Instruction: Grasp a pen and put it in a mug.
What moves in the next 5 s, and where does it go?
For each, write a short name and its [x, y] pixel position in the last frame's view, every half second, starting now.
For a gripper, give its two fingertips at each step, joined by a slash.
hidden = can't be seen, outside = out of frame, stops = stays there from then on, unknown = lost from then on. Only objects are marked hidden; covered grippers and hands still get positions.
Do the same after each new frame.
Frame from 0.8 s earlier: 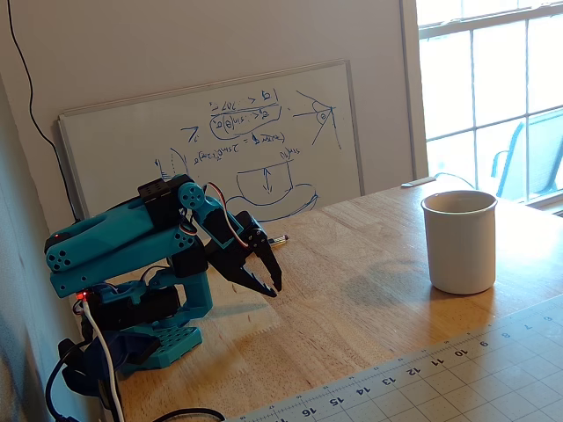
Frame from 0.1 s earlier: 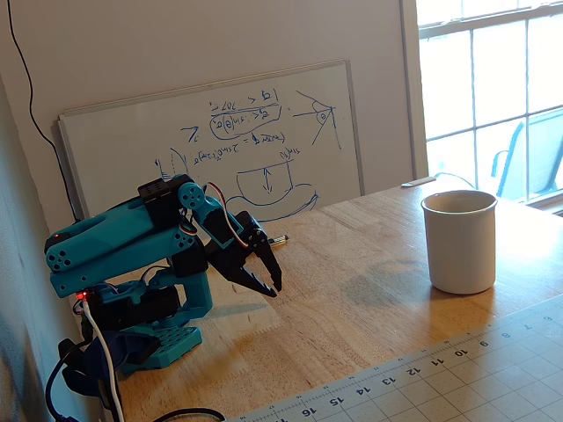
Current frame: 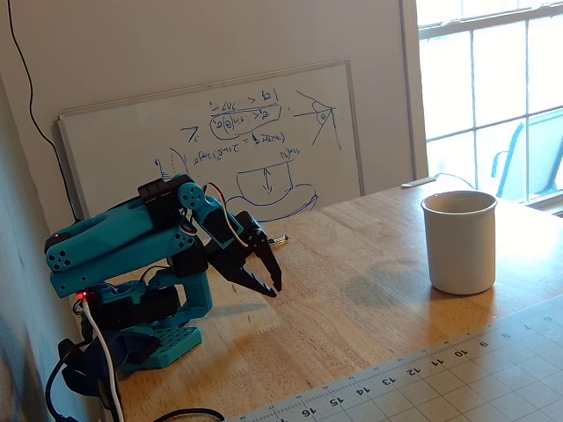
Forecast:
dark blue and silver pen: [246, 251] [246, 251] [246, 251] [246, 251] [246, 251] [246, 251] [246, 251] [247, 251] [247, 251] [244, 252] [271, 219]
gripper: [278, 295]/[279, 294] [279, 287]/[281, 287] [297, 227]/[314, 229] [272, 219]/[291, 236] [245, 221]/[268, 236] [249, 222]/[276, 233] [251, 239]/[280, 247] [248, 250]/[277, 257] [247, 251]/[267, 256] [247, 251]/[251, 252] [272, 226]/[275, 227]

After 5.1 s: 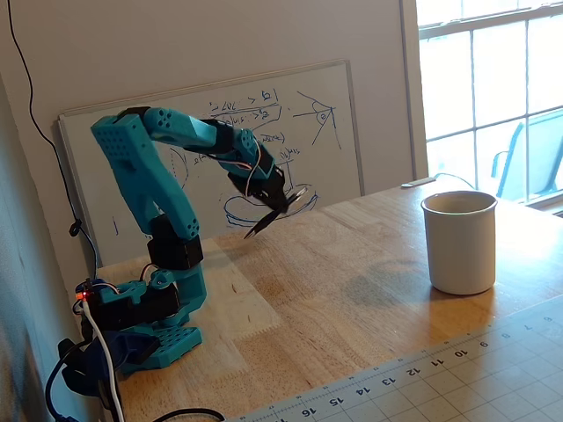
dark blue and silver pen: [276, 213] [319, 145] [375, 97] [406, 111] [437, 125] [460, 178] [460, 223] stops
gripper: [281, 210]/[284, 212] [324, 142]/[328, 143] [380, 91]/[384, 92] [427, 92]/[430, 92] [459, 122]/[462, 122] [466, 126]/[475, 126] [450, 126]/[461, 125] [387, 156]/[400, 141] [297, 256]/[316, 243] [277, 292]/[285, 286] [282, 293]/[284, 291]

